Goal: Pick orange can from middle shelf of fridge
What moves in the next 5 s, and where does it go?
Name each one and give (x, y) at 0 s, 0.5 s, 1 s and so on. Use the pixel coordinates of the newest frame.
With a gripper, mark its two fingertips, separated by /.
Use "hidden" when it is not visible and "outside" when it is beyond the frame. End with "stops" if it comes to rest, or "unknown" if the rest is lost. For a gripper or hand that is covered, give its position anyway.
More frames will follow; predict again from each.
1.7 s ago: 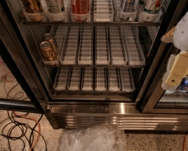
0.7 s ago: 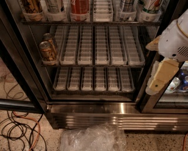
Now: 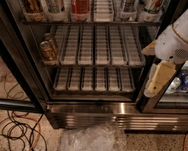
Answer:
robot gripper: (146, 95)/(141, 52) (127, 97)/(126, 59) (120, 98)/(121, 61) (111, 91)/(120, 58) (104, 82)/(120, 51) (98, 75)/(118, 46) (90, 75)/(111, 47) (71, 71)/(95, 47) (67, 70)/(92, 45) (56, 69)/(81, 44) (51, 67)/(76, 42)

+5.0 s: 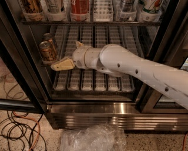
robot gripper: (51, 67)/(76, 42) (40, 68)/(66, 44) (34, 69)/(60, 46) (30, 70)/(57, 47) (26, 69)/(55, 47) (26, 66)/(54, 46) (29, 61)/(53, 46) (31, 58)/(51, 46) (31, 58)/(51, 47) (34, 56)/(52, 46) (37, 53)/(53, 46)

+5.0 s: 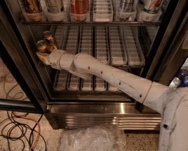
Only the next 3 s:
orange can: (45, 51) (43, 49) (41, 47) (36, 48) (38, 48) (54, 48) (71, 47)
robot gripper: (37, 53)/(53, 46) (35, 51)/(50, 43) (33, 49)/(48, 40) (27, 51)/(41, 39) (29, 51)/(43, 39) (45, 50)/(59, 38) (61, 49)/(76, 36)

